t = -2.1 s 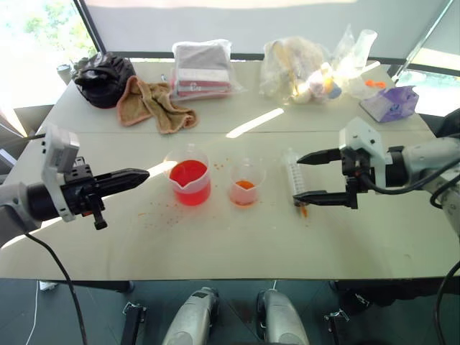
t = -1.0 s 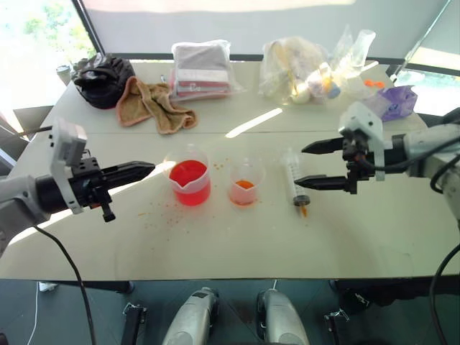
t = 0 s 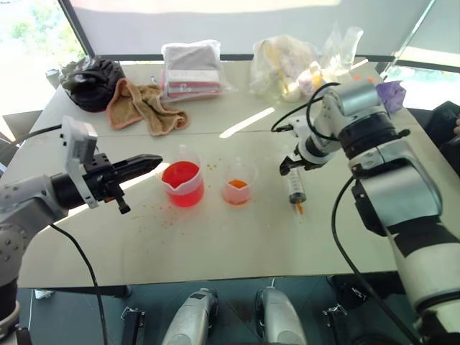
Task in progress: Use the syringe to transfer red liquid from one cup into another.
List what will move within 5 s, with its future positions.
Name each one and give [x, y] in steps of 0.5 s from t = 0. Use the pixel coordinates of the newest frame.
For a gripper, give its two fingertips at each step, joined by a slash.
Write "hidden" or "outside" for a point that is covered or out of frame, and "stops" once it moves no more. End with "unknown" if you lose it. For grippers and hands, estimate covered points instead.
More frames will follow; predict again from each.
clear plastic syringe: [293, 178] [291, 176] [244, 106] [176, 86] [148, 96] [150, 118] [152, 139] [155, 146] [158, 144] [158, 147] [155, 148]
left gripper: [162, 160]/[160, 157] [158, 159]/[156, 156] [153, 142]/[151, 139] [138, 123]/[135, 119] [125, 114]/[121, 109] [129, 118]/[120, 109] [133, 121]/[120, 109] [137, 121]/[117, 105] [139, 117]/[116, 105] [147, 114]/[133, 103] [142, 118]/[136, 110]
right gripper: [282, 173]/[292, 162] [280, 172]/[286, 160] [235, 115]/[250, 98] [169, 103]/[186, 81] [141, 109]/[158, 92] [143, 130]/[158, 112] [146, 150]/[159, 133] [149, 157]/[160, 140] [152, 155]/[164, 138] [153, 159]/[164, 142] [150, 159]/[162, 143]

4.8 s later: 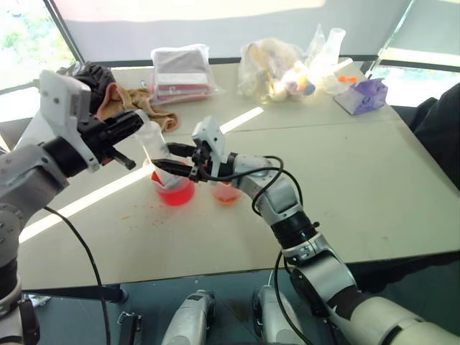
clear plastic syringe: [156, 150] [153, 145] [156, 145] [156, 143] [155, 142] [155, 142] [164, 119] [200, 79] [227, 107] [232, 121] [234, 124]
left gripper: [144, 120]/[137, 112] [140, 115]/[134, 107] [142, 114]/[137, 106] [142, 109]/[137, 101] [146, 108]/[133, 96] [149, 116]/[125, 101] [132, 133]/[106, 120] [132, 129]/[110, 118] [155, 99]/[135, 88] [212, 83]/[193, 72] [233, 90]/[218, 76]
right gripper: [151, 161]/[162, 145] [148, 155]/[160, 140] [150, 158]/[162, 143] [151, 159]/[164, 145] [149, 160]/[163, 146] [149, 158]/[162, 144] [159, 138]/[173, 124] [191, 99]/[207, 85] [218, 126]/[234, 114] [224, 139]/[239, 127] [226, 142]/[241, 130]

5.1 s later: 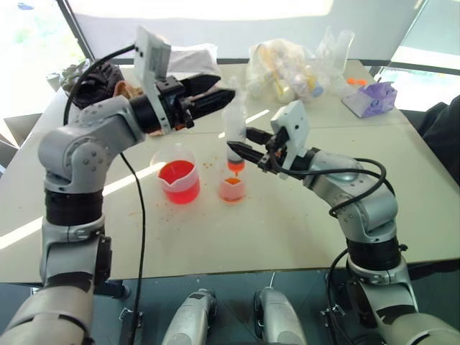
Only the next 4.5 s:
clear plastic syringe: [235, 125] [235, 130] [231, 136] [231, 140] [231, 136] [231, 126] [252, 82] [284, 139] [276, 174] [273, 182]
left gripper: [236, 93]/[221, 78] [233, 93]/[228, 87] [230, 105]/[226, 100] [230, 110]/[227, 106] [229, 104]/[225, 99] [212, 90]/[202, 82] [171, 133]/[160, 125] [179, 152]/[167, 142] [180, 156]/[168, 145] [179, 161]/[167, 151]
right gripper: [226, 143]/[241, 131] [226, 146]/[241, 134] [224, 151]/[239, 139] [224, 150]/[239, 138] [223, 148]/[239, 136] [222, 138]/[239, 124] [241, 90]/[261, 80] [274, 138]/[290, 132] [268, 169]/[281, 160] [272, 157]/[285, 151]

